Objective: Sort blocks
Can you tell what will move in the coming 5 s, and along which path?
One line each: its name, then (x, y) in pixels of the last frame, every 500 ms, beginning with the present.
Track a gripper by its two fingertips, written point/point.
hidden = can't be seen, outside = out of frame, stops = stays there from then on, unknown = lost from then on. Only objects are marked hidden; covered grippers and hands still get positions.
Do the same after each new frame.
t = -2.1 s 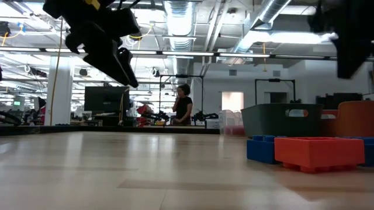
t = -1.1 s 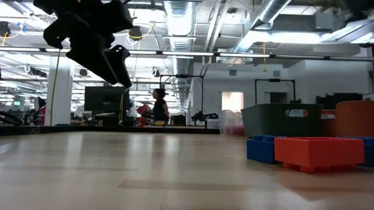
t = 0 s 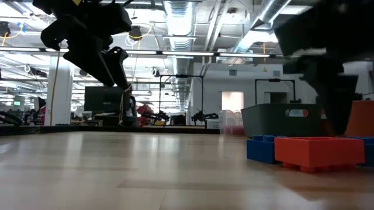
flat blue brick: (359, 151) (334, 113) (309, 76) (307, 83) hidden hidden hidden hidden hidden hidden hidden
wooden block: hidden hidden hidden hidden hidden hidden hidden hidden hidden (46, 123) (147, 106)
robot's left gripper: (126, 87)/(112, 85) (125, 87)/(111, 85) (128, 86)/(115, 85) (131, 83)/(118, 84) (123, 89)/(110, 90) (64, 92)/(39, 86) (25, 101)/outside (2, 125)/outside outside (35, 117)/(21, 119) (139, 116)/(132, 121)
robot's right gripper: outside/(341, 129) outside/(350, 150) (329, 103)/(321, 101) (306, 79)/(308, 77) (298, 103)/(303, 101) (276, 88)/(283, 87) (251, 54)/(257, 55) (248, 51)/(253, 53) (248, 51)/(253, 53) (248, 42)/(252, 44) (245, 58)/(249, 58)

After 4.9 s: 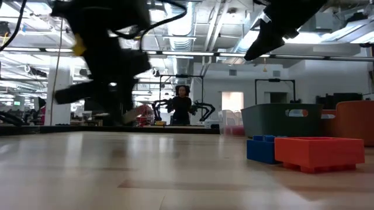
wooden block: (133, 114) (203, 75) (222, 30) (224, 22) (243, 50) (273, 98) hidden hidden hidden hidden hidden
robot's left gripper: (123, 117)/(115, 121) (198, 86)/(196, 88) (222, 41)/(221, 40) (225, 26)/(225, 24) (220, 40)/(222, 36) (172, 61)/(164, 57) (82, 69)/(47, 58) outside outside outside outside
robot's right gripper: (245, 58)/(249, 58) (239, 33)/(242, 33) (223, 7)/(227, 12) (212, 10)/(216, 15) (213, 15)/(214, 17) (256, 92)/(260, 92) (270, 114)/(276, 114) (261, 79)/(271, 81) (251, 23)/(259, 28) stops

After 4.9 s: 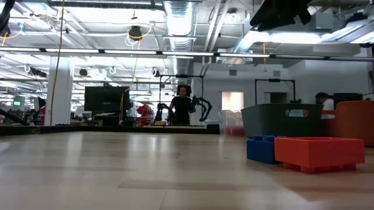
small dark brick: hidden hidden hidden hidden (203, 9) hidden hidden hidden hidden hidden (263, 88)
robot's left gripper: outside outside (96, 78)/(90, 78) (199, 11)/(201, 8) outside outside outside (203, 1)/outside (189, 3)/outside outside (161, 9)/(160, 3)
robot's right gripper: (251, 24)/(258, 28) (251, 24)/(258, 28) (249, 31)/(257, 34) (259, 16)/(266, 16) (223, 20)/(232, 17) (197, 13)/(211, 6) (196, 10)/(208, 5) (203, 9)/(207, 7) (227, 1)/outside (220, 18)/(224, 15) (243, 78)/(245, 76)

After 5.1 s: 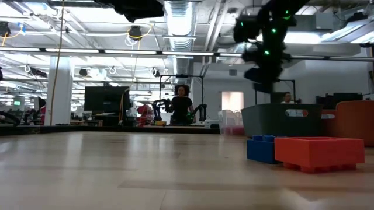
large red brick: (319, 154) (319, 154) (319, 154) (319, 154) (319, 154) (319, 154) (319, 154) (319, 131) (320, 72) (350, 83) hidden
curved blue brick: (271, 150) (271, 150) (271, 150) (271, 150) (271, 150) (271, 150) (270, 150) (263, 149) (252, 145) stops
robot's left gripper: (162, 11)/(161, 6) (156, 26)/(153, 21) (141, 11)/(135, 5) outside outside outside outside outside outside outside outside
robot's right gripper: (257, 88)/(259, 86) (294, 103)/(299, 101) (287, 94)/(294, 90) (255, 66)/(253, 69) (296, 92)/(278, 102) (339, 106)/(301, 115) outside/(318, 154) (344, 162)/(323, 155) (341, 79)/(333, 76) (361, 81)/(362, 78) outside

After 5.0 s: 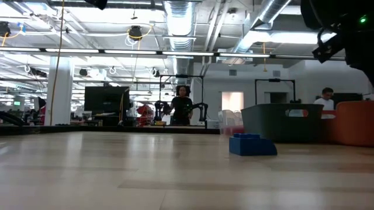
dark blue brick: hidden hidden hidden hidden hidden hidden (339, 64) (302, 74) hidden hidden hidden
robot's left gripper: outside outside (126, 6)/outside (125, 8)/outside (125, 8)/outside (125, 8)/outside (126, 6)/outside (125, 7)/outside (121, 15)/(107, 8) stops
robot's right gripper: outside outside outside outside outside outside (335, 72)/(337, 72) (306, 87)/(309, 84) (300, 98)/(305, 95) (284, 97)/(289, 92) (243, 82)/(242, 88)

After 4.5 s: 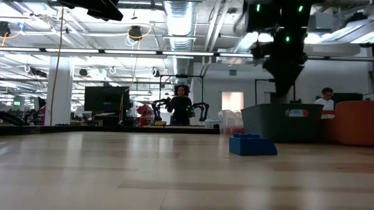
curved blue brick: (252, 145) (252, 145) (253, 146) (254, 146) (268, 123) (282, 100) (293, 86) (290, 106) hidden hidden hidden
robot's left gripper: (120, 17)/(105, 10) (120, 17)/(105, 10) (121, 18)/(107, 11) (120, 20)/(107, 13) (118, 23)/(105, 16) (119, 23)/(105, 16) (118, 24)/(104, 17) (117, 25)/(104, 18) (115, 28)/(101, 22) stops
robot's right gripper: (284, 97)/(289, 92) (243, 82)/(242, 88) (244, 119)/(236, 122) (246, 145)/(233, 141) (243, 155)/(235, 149) (250, 105)/(248, 103) (286, 89)/(292, 86) (284, 102)/(290, 100) (285, 120)/(291, 118) (290, 110)/(299, 106) (281, 86)/(288, 86)

